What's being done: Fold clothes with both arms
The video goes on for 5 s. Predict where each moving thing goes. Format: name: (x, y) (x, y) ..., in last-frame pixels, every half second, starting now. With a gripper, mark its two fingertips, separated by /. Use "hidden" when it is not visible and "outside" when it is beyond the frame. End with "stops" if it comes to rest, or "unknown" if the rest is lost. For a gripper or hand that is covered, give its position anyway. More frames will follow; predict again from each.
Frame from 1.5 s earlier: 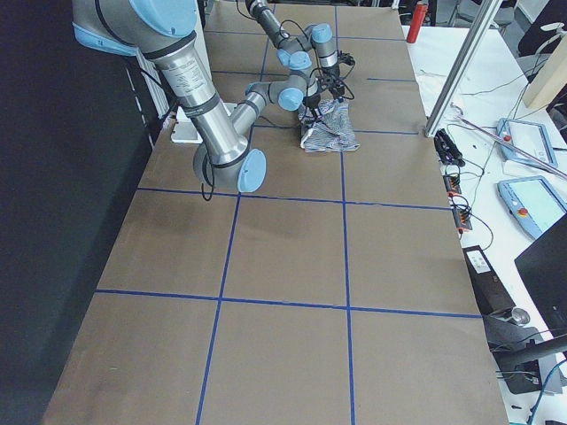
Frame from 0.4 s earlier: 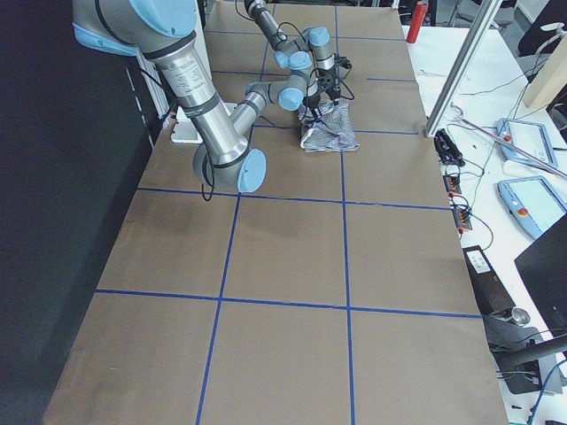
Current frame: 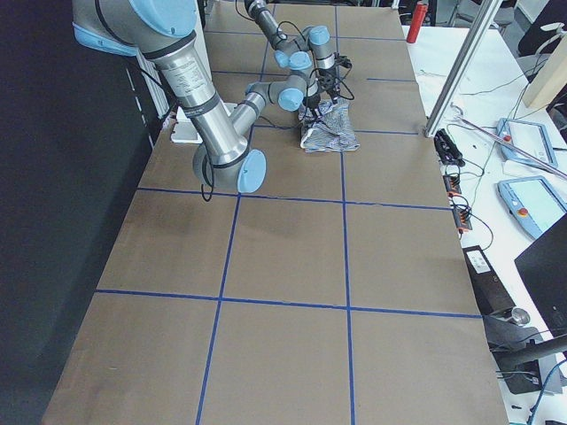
robot's left gripper: (335, 104)/(335, 105) (343, 97)/(343, 97) (346, 95)/(346, 95) (345, 93)/(349, 96) (345, 85)/(354, 91) (343, 79)/(352, 85) stops
robot's right gripper: (318, 122)/(318, 122) (321, 123)/(321, 123) (330, 126)/(330, 126) (332, 125)/(336, 131) (331, 116)/(339, 130) (319, 115)/(326, 127) (312, 117)/(319, 126) (312, 120)/(319, 129) (317, 123)/(324, 131) (325, 128)/(332, 136) (323, 124)/(331, 134)

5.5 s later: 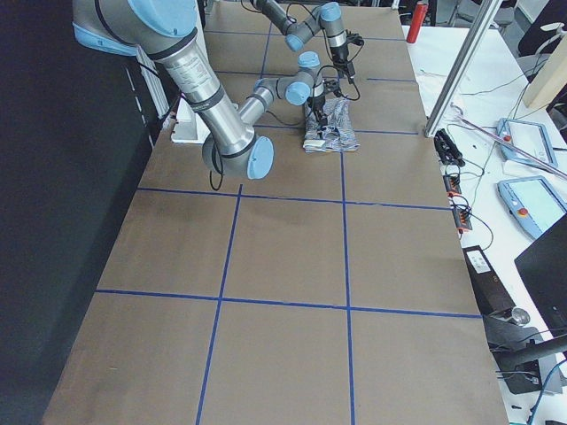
robot's left gripper: (342, 79)/(351, 84) (342, 79)/(351, 85) (342, 80)/(351, 85) (342, 80)/(351, 85) (342, 80)/(351, 85) (342, 76)/(349, 81) (340, 40)/(344, 48) outside/(339, 6) outside outside outside
robot's right gripper: (318, 120)/(324, 130) (323, 126)/(324, 128) (334, 125)/(334, 126) (347, 130)/(347, 131) (349, 129)/(353, 137) (358, 125)/(364, 139) (370, 148)/(379, 164) (368, 205)/(381, 227) (334, 261)/(346, 292) (324, 263)/(335, 294) (323, 266)/(332, 297)

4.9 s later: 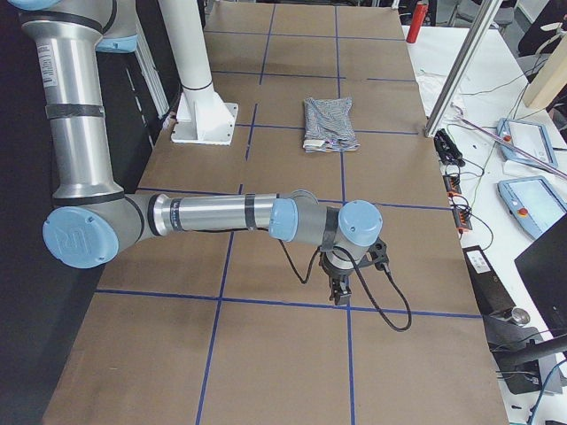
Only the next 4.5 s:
robot's right gripper: (323, 266)/(333, 297) (324, 266)/(329, 298) (320, 272)/(324, 304) (314, 281)/(318, 313) (309, 287)/(313, 320) (321, 286)/(322, 319) (326, 273)/(328, 306) (326, 269)/(327, 301) stops

